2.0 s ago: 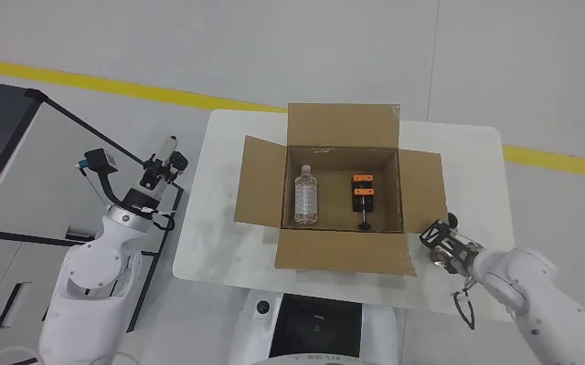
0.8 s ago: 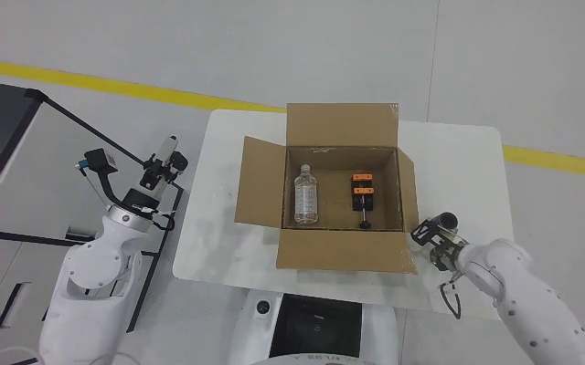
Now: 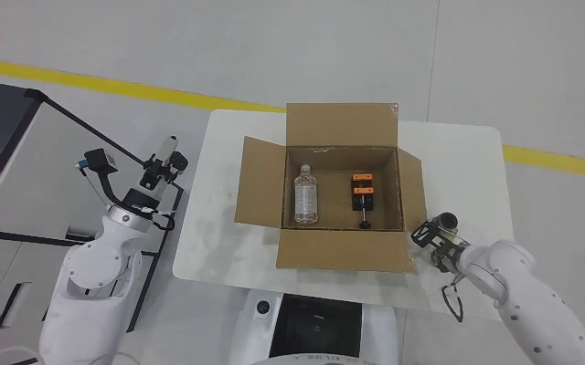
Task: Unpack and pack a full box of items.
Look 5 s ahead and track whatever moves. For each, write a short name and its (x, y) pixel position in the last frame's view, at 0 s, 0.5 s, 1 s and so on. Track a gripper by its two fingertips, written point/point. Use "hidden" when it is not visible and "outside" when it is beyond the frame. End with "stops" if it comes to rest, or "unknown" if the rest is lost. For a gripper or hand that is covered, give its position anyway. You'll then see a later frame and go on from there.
small bottle with metal cap: hidden (450, 235) (450, 235) (450, 235) hidden hidden (463, 241) stops
robot's right gripper: (435, 259)/(444, 251) (453, 262)/(463, 253) (486, 245)/(499, 236) (486, 218)/(499, 206) (375, 206)/(376, 206) (350, 204)/(350, 203) (391, 194)/(391, 193) (533, 217)/(534, 217) (502, 233)/(503, 232) (474, 260)/(475, 260) (462, 258)/(487, 259)

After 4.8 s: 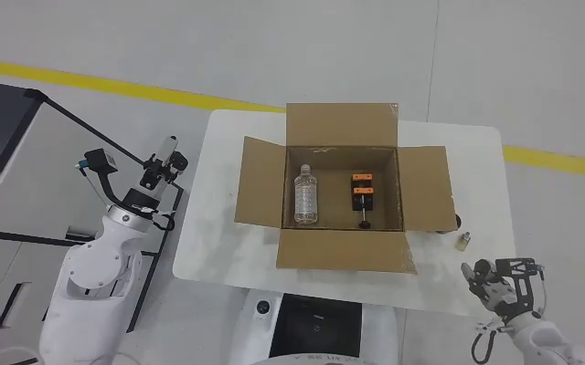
robot's right gripper: (459, 264)/(475, 263) (460, 251)/(480, 255) (459, 243)/(477, 247) (454, 240)/(472, 245) (451, 238)/(467, 243) (460, 240)/(469, 243) (466, 240)/(474, 242) (477, 239)/(478, 239) (475, 243)/(476, 243) (463, 246)/(485, 252) (446, 234)/(471, 239)

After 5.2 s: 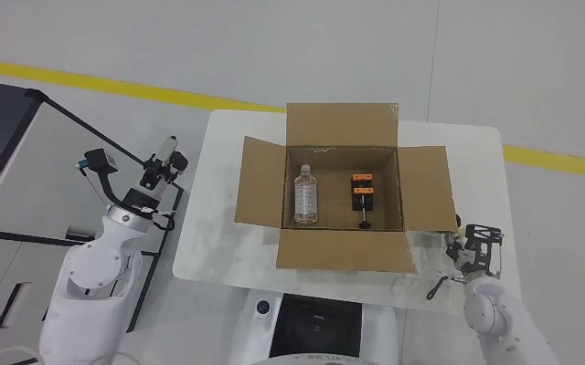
small bottle with metal cap: (456, 235) (460, 236) (465, 240) (466, 241) (466, 241) (465, 239) (465, 238) (464, 236) stops
robot's right gripper: (444, 234)/(469, 238) (449, 235)/(474, 240) (456, 239)/(482, 245) (457, 240)/(483, 245) (446, 238)/(492, 245) (445, 233)/(486, 237) (449, 232)/(475, 234) (457, 233)/(474, 235) (456, 233)/(471, 234) (455, 233)/(465, 234) (457, 232)/(466, 233)

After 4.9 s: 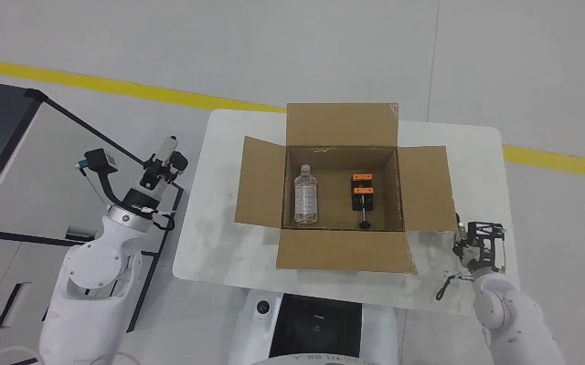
small bottle with metal cap: (462, 232) (466, 235) (470, 239) (475, 239) (481, 236) (489, 231) (510, 209) (461, 190) (391, 189) (359, 199) (340, 213)
robot's right gripper: (455, 232)/(464, 233) (466, 233)/(475, 234) (466, 234)/(475, 235) (471, 235)/(480, 236) (472, 233)/(481, 234) (488, 226)/(498, 228) (515, 198)/(528, 199) (458, 179)/(470, 177) (375, 178)/(384, 175) (354, 193)/(380, 181) (412, 192)/(439, 181)

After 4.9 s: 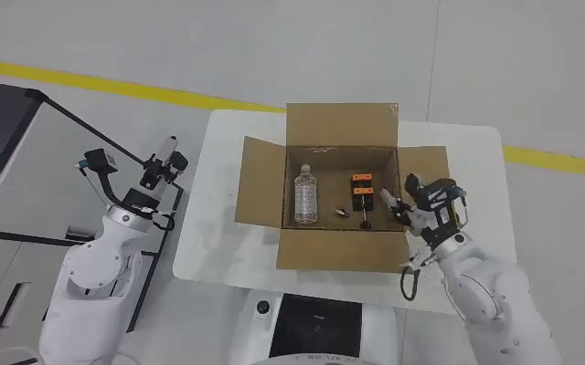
dark metal pipe fitting: hidden hidden (446, 221) (446, 221) (446, 221) (446, 221) (446, 221) (453, 219) (484, 211) (513, 193) (420, 181)
robot's right gripper: (376, 193)/(407, 178) (499, 217)/(527, 215) (485, 233)/(527, 230) (456, 247)/(505, 244) (434, 227)/(475, 226) (427, 220)/(458, 219) (428, 215)/(462, 216) (434, 211)/(454, 213) (456, 208)/(477, 210) (515, 178)/(542, 178) (381, 184)/(403, 174)

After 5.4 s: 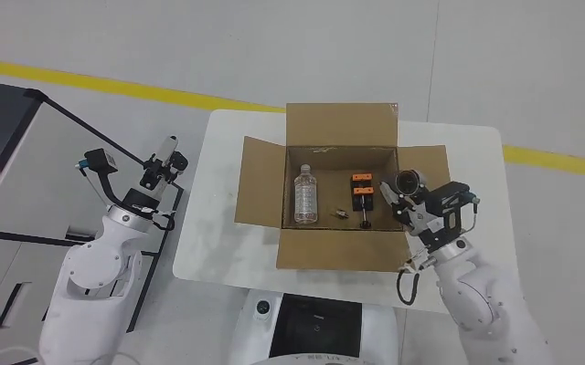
dark metal pipe fitting: (404, 183) (341, 163) (335, 182) (335, 182) (335, 193) stops
robot's right gripper: (379, 183)/(401, 173) (327, 169)/(345, 158) (321, 189)/(337, 180) (321, 188)/(339, 179) (312, 190)/(348, 170) (385, 165)/(443, 149) (462, 220)/(512, 225) (444, 253)/(504, 254) (398, 244)/(455, 228) (395, 241)/(451, 225) (467, 249)/(498, 251)

